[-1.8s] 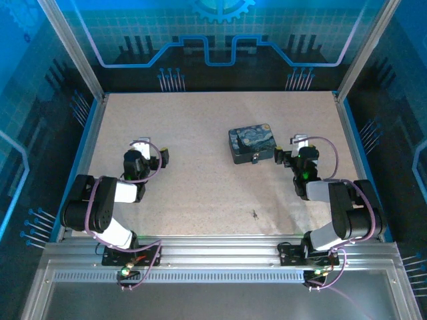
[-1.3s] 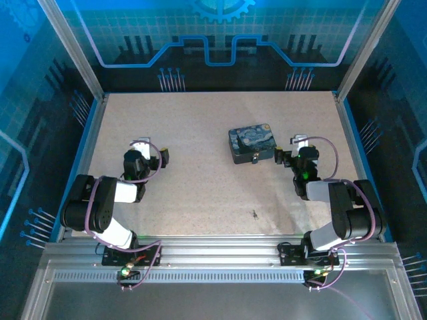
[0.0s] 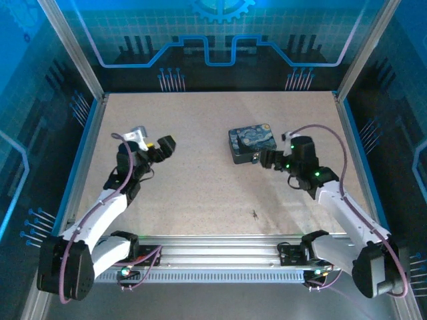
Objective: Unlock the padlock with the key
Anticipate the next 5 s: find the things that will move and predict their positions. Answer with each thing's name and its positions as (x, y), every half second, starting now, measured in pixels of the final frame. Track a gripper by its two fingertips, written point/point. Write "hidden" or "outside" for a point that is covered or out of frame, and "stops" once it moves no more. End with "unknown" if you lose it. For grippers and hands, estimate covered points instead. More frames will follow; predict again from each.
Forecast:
small metal key: (255, 215) hidden hidden hidden hidden hidden hidden (238, 178) (228, 170) (226, 168) (226, 167)
robot's left gripper: (153, 144)/(171, 137) (186, 161)/(202, 155) (186, 160)/(203, 155) (186, 160)/(203, 155) (186, 160)/(202, 155) (186, 160)/(202, 155) (191, 160)/(205, 153) (212, 159)/(221, 157) (225, 161)/(230, 160) (228, 160)/(229, 160) (227, 159)/(227, 159)
robot's right gripper: (265, 154)/(285, 155) (248, 208)/(263, 204) (250, 220)/(260, 216) (252, 219)/(259, 216) (257, 218)/(260, 217) (262, 216)/(263, 216) (256, 202)/(256, 202) (237, 175)/(237, 175) (228, 170)/(229, 170) (228, 169)/(228, 169) (230, 166)/(233, 166)

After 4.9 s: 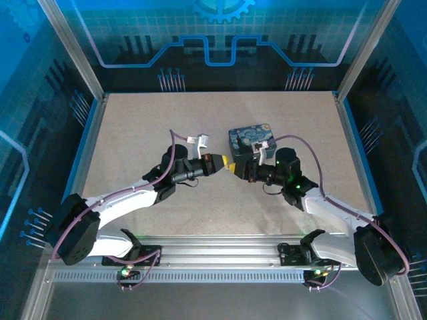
small metal key: (226, 167) (226, 166) (226, 166) (225, 166) (229, 166) (241, 169) (250, 171) (251, 171) stops
small padlock: hidden hidden hidden hidden hidden (255, 159) (255, 159) (255, 159) (253, 160) (249, 163) (234, 172)
blue Starry Night tin box: (252, 143) (252, 143) (252, 143) (252, 143) (252, 143) (252, 143) (252, 143) (252, 143) (251, 144) (247, 147) (239, 156)
robot's left gripper: (227, 159)/(227, 159) (227, 159)/(227, 159) (227, 159)/(227, 159) (226, 159)/(227, 159) (222, 158)/(228, 158) (215, 150)/(230, 147) (221, 158)/(237, 154) (225, 157)/(240, 152) (223, 157)/(237, 151) (215, 161)/(230, 156) (200, 164)/(214, 157)
robot's right gripper: (230, 166)/(233, 166) (228, 167)/(231, 166) (227, 169)/(229, 168) (226, 168)/(227, 168) (230, 168)/(230, 168) (246, 172)/(246, 172) (253, 174)/(253, 174) (253, 175)/(253, 175) stops

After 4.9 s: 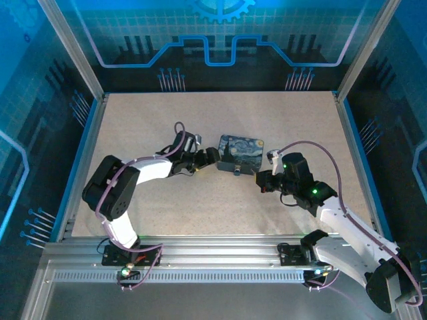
small metal key: (254, 172) (252, 174) (244, 171) (239, 164) stops
small padlock: (237, 171) (225, 175) (225, 175) (225, 175) hidden hidden hidden hidden hidden hidden hidden
robot's left gripper: (203, 164)/(218, 158) (196, 163)/(211, 156) (185, 155)/(202, 153) (207, 176)/(223, 182) (211, 180)/(226, 189) (218, 176)/(230, 183) (219, 172)/(231, 179) (220, 172)/(230, 178) (223, 174)/(230, 177) stops
robot's right gripper: (256, 176)/(256, 176) (254, 178)/(254, 178) (247, 172)/(248, 172) (240, 163)/(240, 163) stops

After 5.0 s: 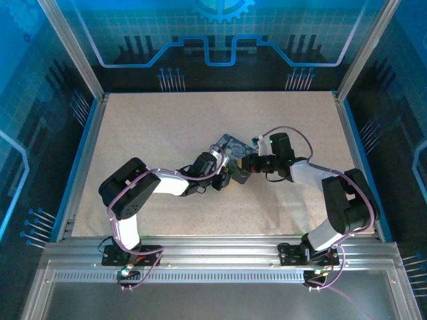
small metal key: (238, 162) (239, 161) (247, 170) (244, 187) (241, 186) (240, 186) (241, 184) (239, 183) stops
robot's left gripper: (224, 175)/(229, 177) (224, 176)/(228, 178) (228, 178)/(232, 179) (233, 177)/(237, 177) stops
robot's right gripper: (239, 164)/(240, 164) (241, 162)/(242, 162) (249, 171)/(249, 171) (246, 190)/(246, 190) (243, 188)/(243, 188) (242, 187)/(242, 187) (242, 186)/(243, 186) (241, 184)/(241, 184) stops

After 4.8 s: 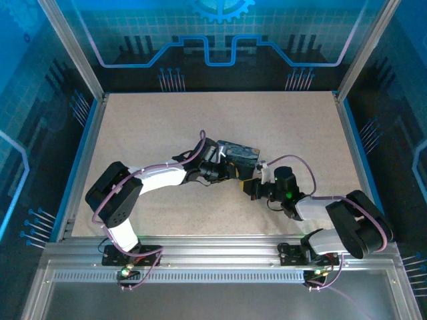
small metal key: (239, 182) (238, 180) (237, 178) (235, 177) (233, 176) (232, 179) (230, 180) (228, 181) stops
small padlock: (237, 174) (236, 173) (235, 173) (234, 172) (233, 172) hidden hidden (225, 179) stops
blue Starry Night tin box: (236, 161) (236, 159) (234, 158) (232, 157) (230, 157) (228, 157) stops
robot's left gripper: (233, 177)/(236, 176) (232, 176)/(236, 175) (231, 175)/(234, 174) (230, 174)/(233, 172) (229, 175)/(232, 173) (227, 179)/(233, 177) (219, 182)/(229, 178) (216, 182)/(223, 176) (218, 183)/(224, 176) stops
robot's right gripper: (241, 183)/(241, 183) (240, 181)/(240, 181) (238, 180)/(238, 180) (235, 177)/(235, 177) (233, 178)/(234, 178) (233, 181)/(233, 181) (232, 182)/(232, 182) (230, 185)/(230, 185) stops

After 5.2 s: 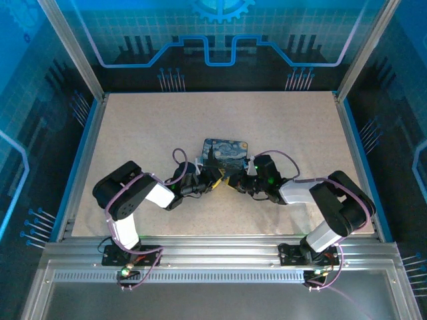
robot's right gripper: (226, 183)/(226, 183) (225, 183)/(225, 183) (227, 182)/(232, 184) (232, 177)/(245, 175) (231, 187)/(244, 169) (234, 194)/(241, 177) (223, 190)/(229, 175) (223, 192)/(229, 180) (225, 189)/(229, 181) (227, 187)/(230, 183) (227, 186)/(229, 183)

